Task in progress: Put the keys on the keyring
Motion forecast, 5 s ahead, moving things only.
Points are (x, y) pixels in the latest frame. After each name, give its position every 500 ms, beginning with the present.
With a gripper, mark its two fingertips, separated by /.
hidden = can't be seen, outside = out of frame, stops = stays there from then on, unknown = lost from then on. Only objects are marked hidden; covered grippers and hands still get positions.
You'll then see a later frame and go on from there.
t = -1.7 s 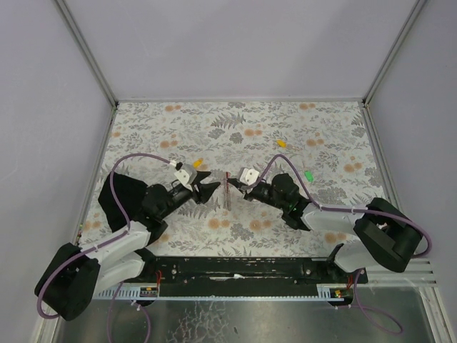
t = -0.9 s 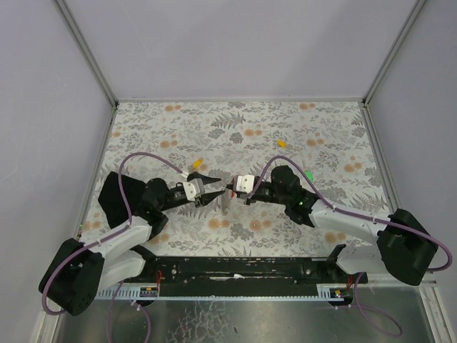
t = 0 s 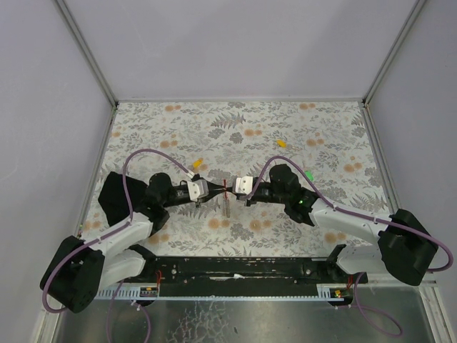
robot's left gripper: (226, 187)/(226, 189) (226, 188)/(226, 188) (225, 188)/(225, 189) (224, 186)/(224, 186) (224, 186)/(224, 186) (224, 186)/(224, 186) (224, 186)/(224, 187) (224, 182)/(224, 183) (224, 182)/(224, 182) (223, 180)/(225, 181) (213, 171)/(220, 177)
robot's right gripper: (226, 189)/(226, 189) (226, 188)/(227, 187) (236, 187)/(238, 179) (231, 188)/(233, 181) (228, 187)/(231, 181) (226, 186)/(230, 183) (233, 189)/(236, 186) (227, 193)/(233, 186) (225, 199)/(230, 191) (227, 193)/(227, 193) (229, 192)/(229, 192)

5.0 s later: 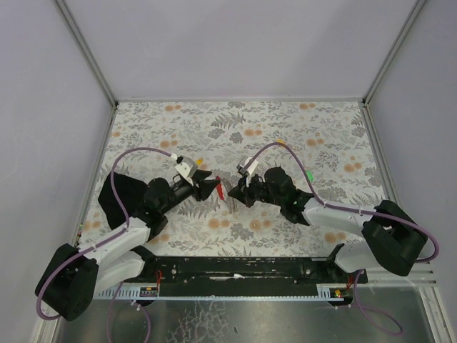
robot's left gripper: (213, 172)/(220, 179) (222, 186)/(227, 197) (229, 193)/(232, 199) (231, 190)/(232, 193) (232, 187)/(235, 193) (232, 188)/(232, 188) (230, 187)/(230, 187) (228, 187)/(230, 189) (229, 186)/(230, 189) (229, 186)/(231, 189) (212, 172)/(221, 179)

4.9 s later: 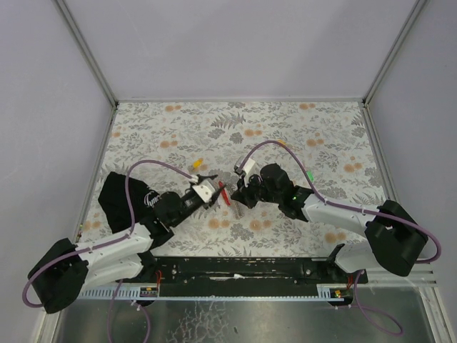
robot's left gripper: (218, 175)/(225, 183) (212, 173)/(221, 178) (220, 179)/(223, 176) (227, 184)/(228, 181) (228, 180)/(228, 179) (228, 180)/(228, 179) (227, 182)/(232, 184) (233, 182)/(242, 187) (220, 182)/(232, 186) (199, 196)/(209, 193) (197, 199)/(208, 195)
robot's right gripper: (232, 196)/(232, 196) (235, 198)/(235, 198) (235, 196)/(235, 196) (235, 196)/(235, 196) (234, 194)/(234, 194) (234, 195)/(234, 195) (236, 197)/(236, 197) (238, 198)/(238, 198) (240, 196)/(240, 196) (226, 202)/(226, 202) (235, 220)/(236, 209)

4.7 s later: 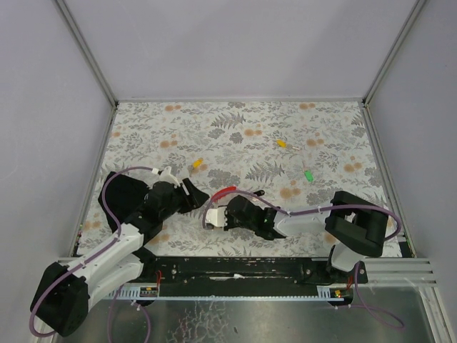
robot's left gripper: (197, 198)/(208, 195) (200, 203)/(209, 200) (207, 214)/(212, 212) (211, 214)/(213, 213) (214, 215)/(215, 215) (210, 213)/(213, 212) (214, 213)/(218, 211) (212, 219)/(217, 216) (213, 217)/(216, 216) (213, 212)/(215, 210) (209, 214)/(211, 213)
robot's right gripper: (229, 211)/(229, 206) (232, 218)/(236, 206) (240, 214)/(248, 202) (237, 215)/(246, 204) (229, 217)/(238, 206) (220, 220)/(227, 212) (234, 213)/(243, 204) (244, 211)/(254, 203) stops

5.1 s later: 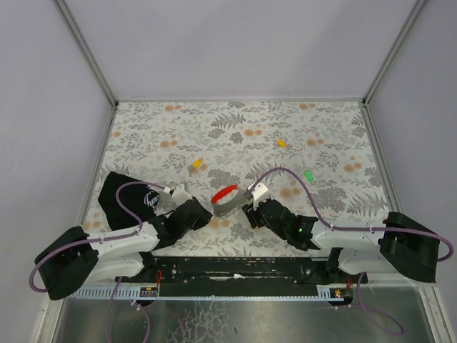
robot's left gripper: (209, 215)/(211, 214) (210, 213)/(213, 211) (211, 214)/(214, 213) (214, 212)/(216, 211) (216, 211)/(218, 210) (215, 212)/(216, 211) (216, 212)/(217, 211) (219, 212)/(219, 212) (214, 206)/(214, 206) (214, 199)/(214, 199) (221, 196)/(221, 196)
robot's right gripper: (245, 211)/(255, 202) (245, 211)/(255, 203) (244, 213)/(254, 204) (244, 213)/(254, 204) (244, 213)/(254, 204) (244, 214)/(254, 205) (243, 214)/(253, 205) (243, 215)/(253, 206) (239, 215)/(249, 205) (235, 206)/(243, 194) (231, 196)/(233, 183)

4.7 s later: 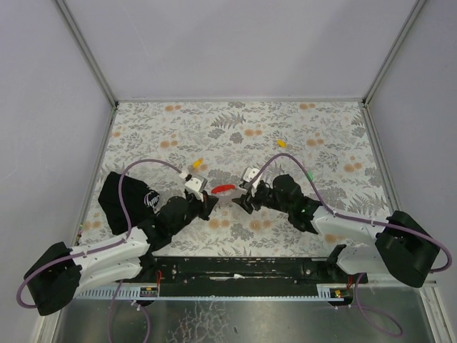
robot's left gripper: (218, 197)/(218, 198) (222, 195)/(222, 195) (224, 195)/(224, 196) (224, 195)/(224, 195) (223, 194)/(224, 195) (208, 181)/(214, 184) (208, 185)/(215, 190) (214, 187)/(217, 189) (221, 187)/(224, 190) (223, 186)/(225, 188) (226, 190)/(227, 192)
robot's right gripper: (233, 199)/(239, 186) (230, 198)/(230, 187) (224, 199)/(223, 191) (224, 200)/(223, 195) (224, 198)/(223, 196) (224, 192)/(224, 191) (226, 182)/(226, 182) (228, 186)/(228, 186) (228, 187)/(228, 187) (228, 188)/(228, 188) (226, 191)/(226, 191)

